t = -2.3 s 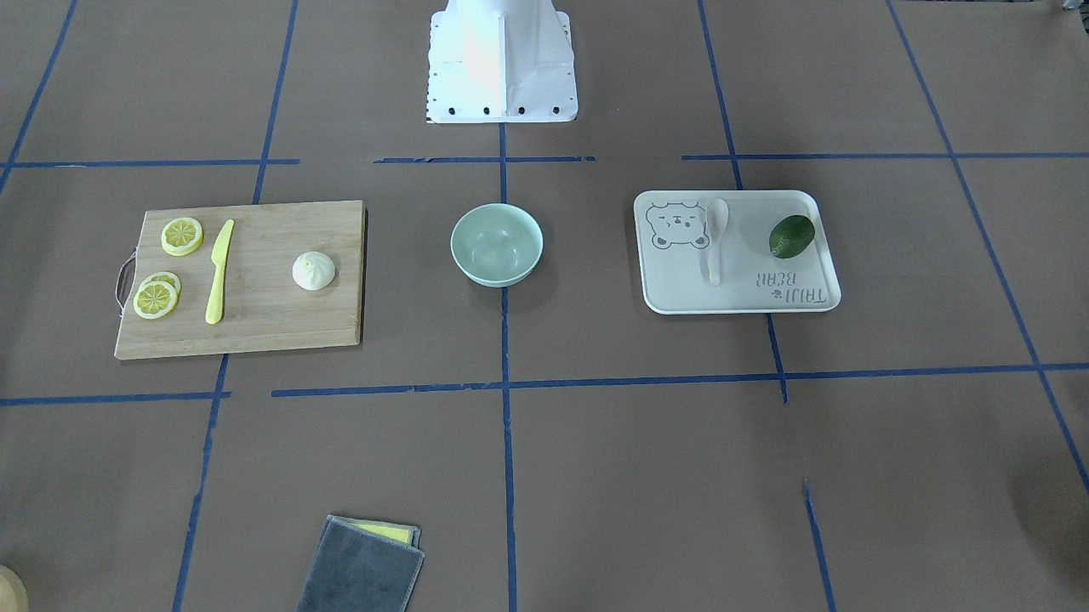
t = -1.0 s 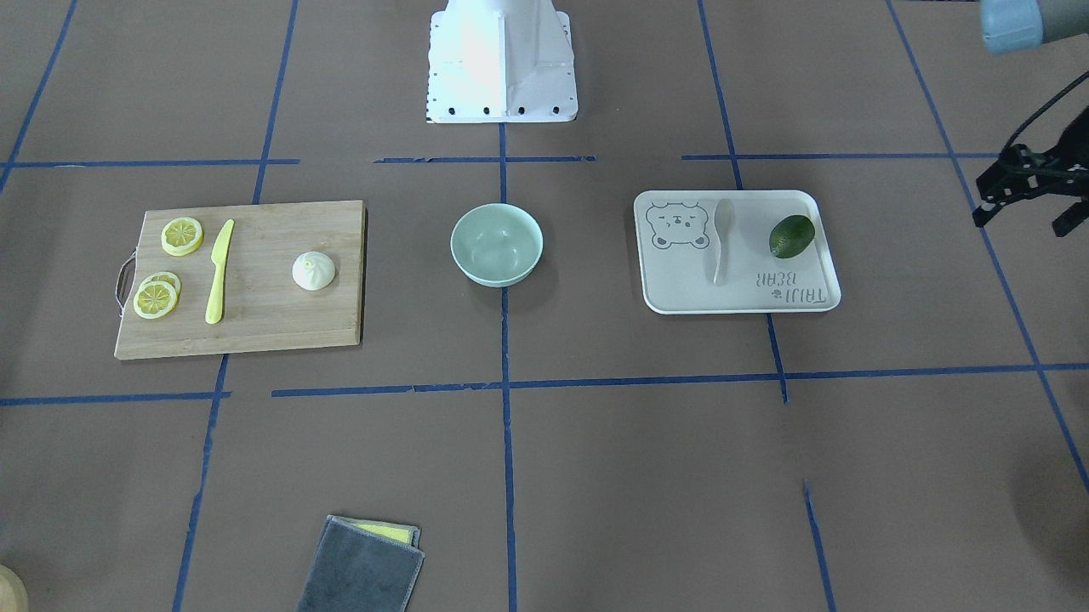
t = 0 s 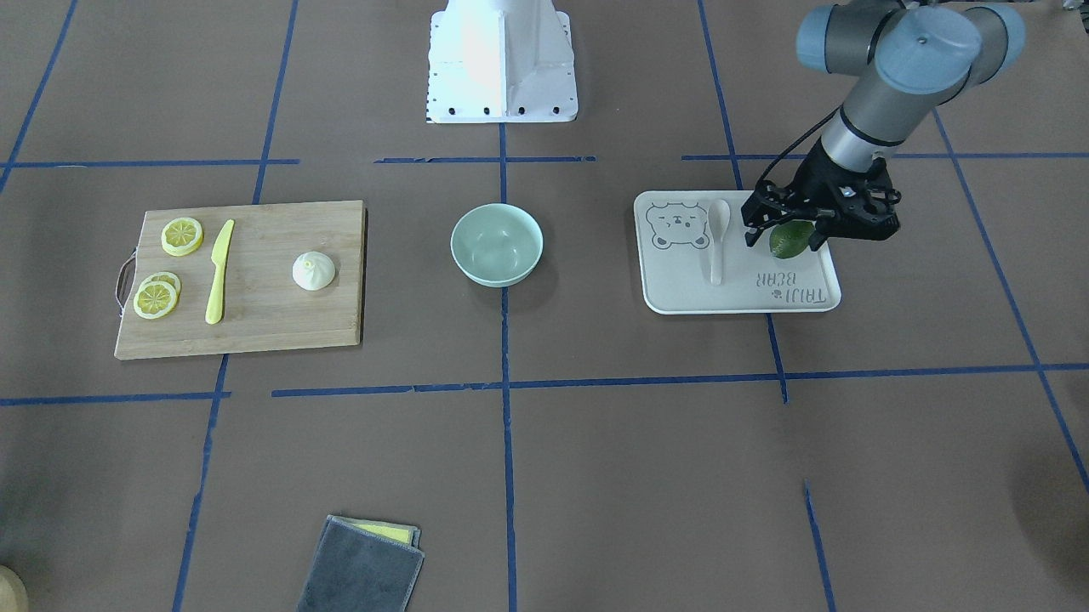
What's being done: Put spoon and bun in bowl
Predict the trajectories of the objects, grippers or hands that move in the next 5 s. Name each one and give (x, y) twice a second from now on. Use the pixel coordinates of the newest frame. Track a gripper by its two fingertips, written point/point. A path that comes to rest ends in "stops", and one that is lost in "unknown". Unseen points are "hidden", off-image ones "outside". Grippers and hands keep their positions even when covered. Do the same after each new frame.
white spoon: (716, 238) (716, 238) (716, 238) (716, 238) (716, 238) (716, 238) (712, 239) (695, 243) (677, 247) (641, 248) (600, 247)
robot's left gripper: (813, 250)/(753, 245) (769, 258)/(713, 257) (758, 259)/(704, 259) (748, 260)/(700, 261) (734, 261)/(704, 261) (727, 259)/(704, 259) (719, 258)/(709, 258) (715, 251)/(705, 250) (690, 263)/(680, 263) (638, 255)/(627, 256) (605, 269)/(595, 272)
robot's right gripper: outside outside (27, 277)/outside (59, 278)/outside (71, 278)/outside (78, 277)/(4, 283) (91, 277)/(17, 282) (144, 282)/(72, 286) (239, 287)/(170, 288) (306, 278)/(242, 278) (342, 266)/(282, 266)

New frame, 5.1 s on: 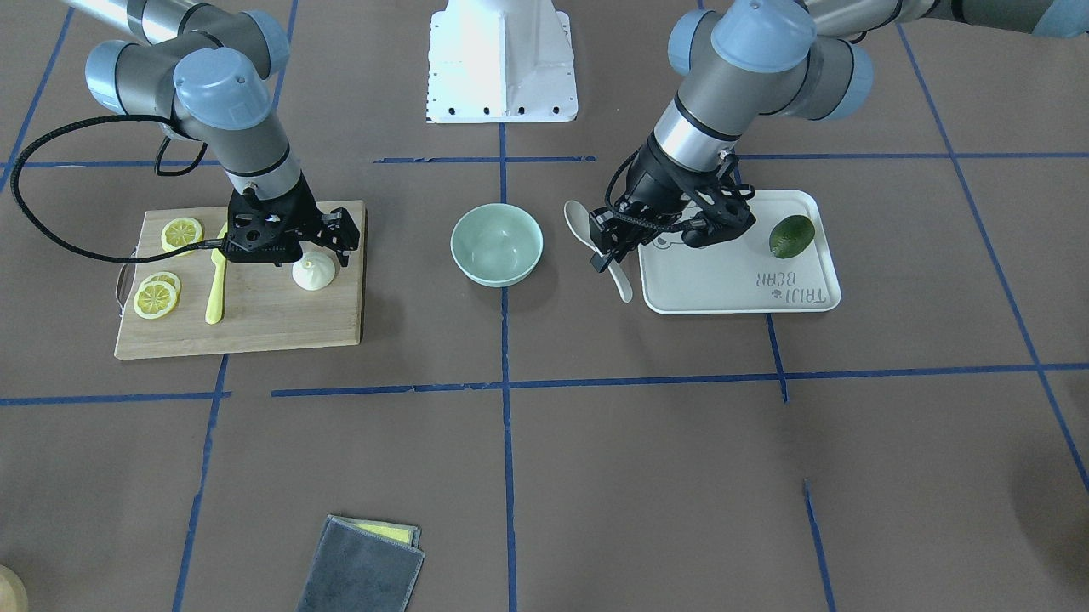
white spoon: (596, 247) (573, 247) (551, 248) (530, 245) (510, 240) (502, 247) (502, 261) stops
white bun: (313, 270) (311, 272) (309, 273) (304, 277) (297, 282) (300, 283) (309, 282) (371, 258) (454, 223) (487, 227) (508, 241)
robot's left gripper: (602, 272)/(592, 274) (581, 274)/(572, 276) (563, 273)/(553, 275) (528, 266)/(519, 268) (510, 256)/(501, 258) (522, 271)/(508, 273) (562, 272)/(509, 281) (653, 273)/(591, 276) (764, 286)/(696, 286) (899, 300)/(823, 297) (1011, 299)/(927, 293)
robot's right gripper: (343, 266)/(282, 266) (340, 270)/(285, 269) (330, 275)/(289, 275) (311, 282)/(296, 282) (300, 284)/(290, 284) (302, 283)/(294, 283) (322, 278)/(315, 279) (399, 250)/(393, 250) (467, 217)/(460, 218) (504, 218)/(468, 221) (517, 217)/(458, 222)

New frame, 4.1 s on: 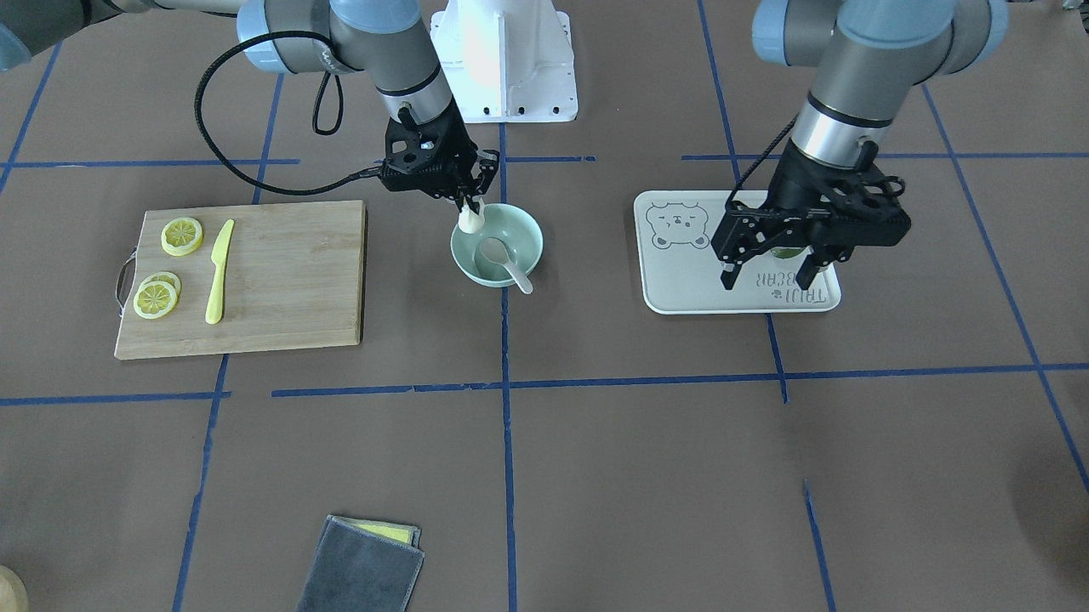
white bun: (471, 216) (492, 230) (512, 244) stops
robot's left gripper: (790, 289)/(720, 288) (924, 300)/(846, 297) (1024, 298)/(939, 292) outside/(1033, 292) outside outside outside outside outside outside outside
robot's right gripper: (475, 215)/(467, 216) (509, 217)/(467, 221) (516, 219)/(456, 224) (507, 224)/(446, 229) (425, 230)/(362, 236) (255, 274)/(183, 283) (42, 299)/outside outside outside outside outside

